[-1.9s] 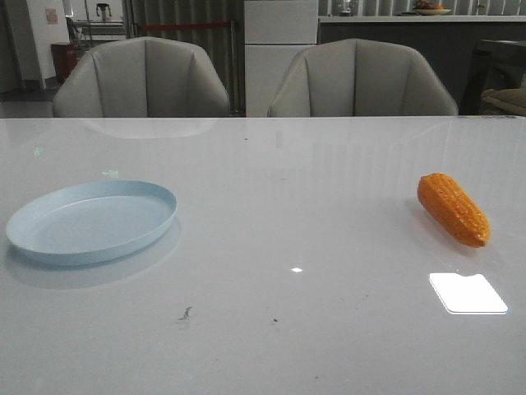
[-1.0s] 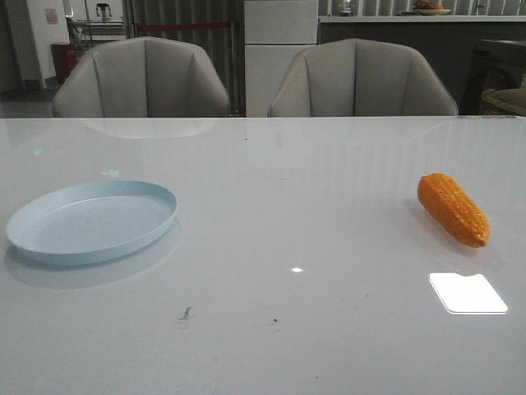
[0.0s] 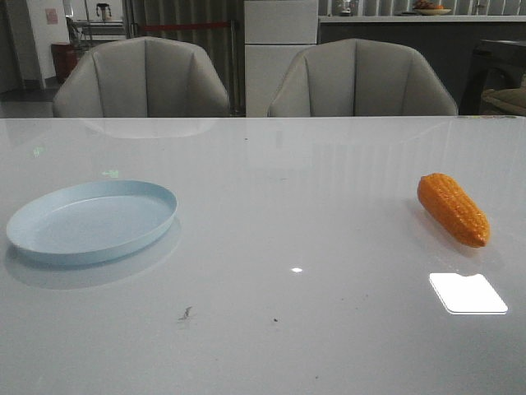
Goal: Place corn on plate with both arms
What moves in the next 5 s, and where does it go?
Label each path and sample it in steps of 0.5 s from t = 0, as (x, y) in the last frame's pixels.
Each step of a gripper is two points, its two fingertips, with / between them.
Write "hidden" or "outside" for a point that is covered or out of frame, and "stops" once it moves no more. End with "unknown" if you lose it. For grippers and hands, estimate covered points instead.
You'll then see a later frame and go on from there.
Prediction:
light blue plate: (91, 222) (91, 222) (91, 222) (91, 222) (91, 222) (91, 222) (91, 220) (93, 205) (155, 122) (226, 182) (256, 216)
robot's left gripper: outside outside outside outside outside/(20, 154) outside/(39, 229) (8, 238)/(35, 238) (19, 204)/(29, 204) (83, 120)/(91, 118) (191, 164)/(200, 163) (190, 210)/(198, 209)

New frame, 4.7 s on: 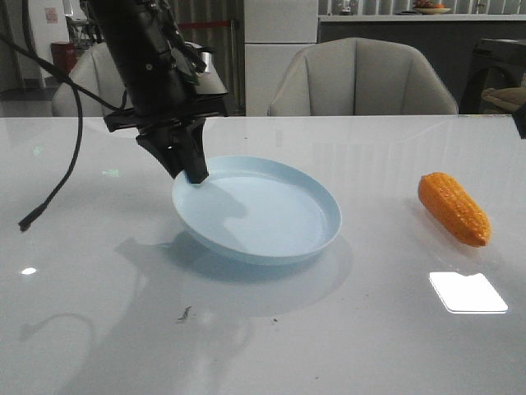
light blue plate: (256, 210) (256, 221) (255, 232) stops
orange corn cob: (454, 210) (454, 210) (454, 210) (454, 210) (454, 210) (454, 210) (454, 210) (454, 210) (456, 210) (465, 209) (412, 163)
robot's left gripper: (190, 188)/(198, 187) (187, 209)/(199, 209) (167, 198)/(199, 200) (134, 56)/(167, 61) outside outside outside stops
robot's right gripper: outside outside outside outside outside outside (477, 76)/outside (443, 138)/(498, 142) (435, 198)/(488, 203) (438, 205)/(479, 209) (402, 158)/(439, 158)

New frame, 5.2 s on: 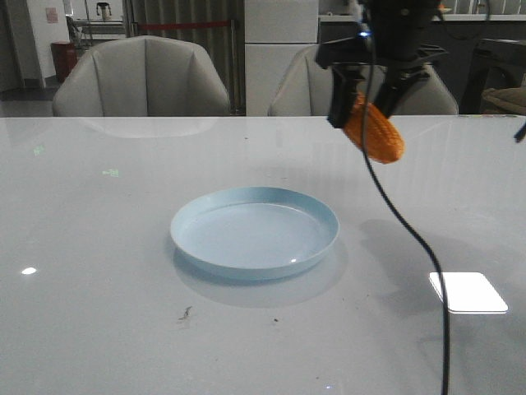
orange corn cob: (370, 128) (282, 195) (284, 223) stops
robot's right gripper: (333, 124)/(367, 123) (242, 196)/(277, 189) (246, 230)/(281, 220) (238, 217)/(277, 208) (243, 67)/(284, 65) outside outside outside outside stops

